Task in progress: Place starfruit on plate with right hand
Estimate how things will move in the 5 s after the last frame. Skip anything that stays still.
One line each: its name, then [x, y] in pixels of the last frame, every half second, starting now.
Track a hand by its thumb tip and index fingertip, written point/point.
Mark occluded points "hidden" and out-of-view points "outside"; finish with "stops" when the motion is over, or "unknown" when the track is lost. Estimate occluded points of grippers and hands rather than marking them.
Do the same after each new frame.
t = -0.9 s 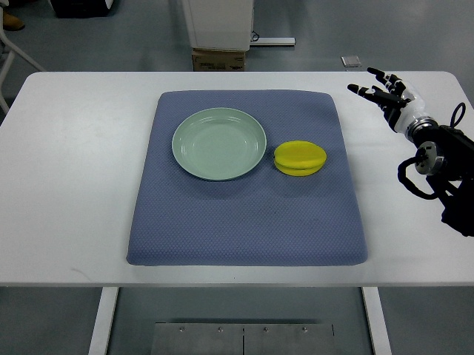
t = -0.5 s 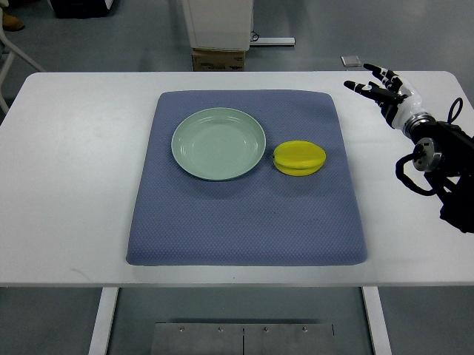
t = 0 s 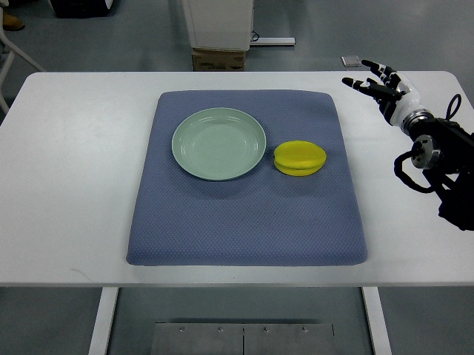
yellow starfruit: [299, 158] [299, 158] [299, 158] [299, 158] [299, 158] [299, 158] [299, 158] [300, 155] [304, 144] [303, 118] [251, 116]
black and white robot hand: [343, 80]/[362, 62] [340, 77]/[359, 58] [316, 91]/[329, 64] [296, 114]/[299, 79] [284, 144]/[277, 105] [283, 160]/[269, 122] [288, 172]/[273, 136] [289, 173]/[275, 139] [293, 159]/[281, 129] [290, 132]/[281, 103] [239, 131]/[228, 101]

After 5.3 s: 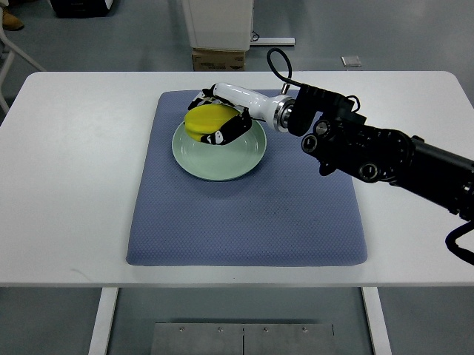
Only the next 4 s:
yellow starfruit: [212, 123] [216, 136] [218, 151] [224, 152] [222, 161] stops
black and white robot hand: [201, 139]/[188, 109] [206, 152]/[193, 123] [210, 168]/[195, 140] [218, 172]/[200, 143] [215, 165]/[196, 128] [244, 116]/[244, 82] [281, 71]/[298, 44] [311, 77]/[332, 63] [325, 75]/[344, 61]

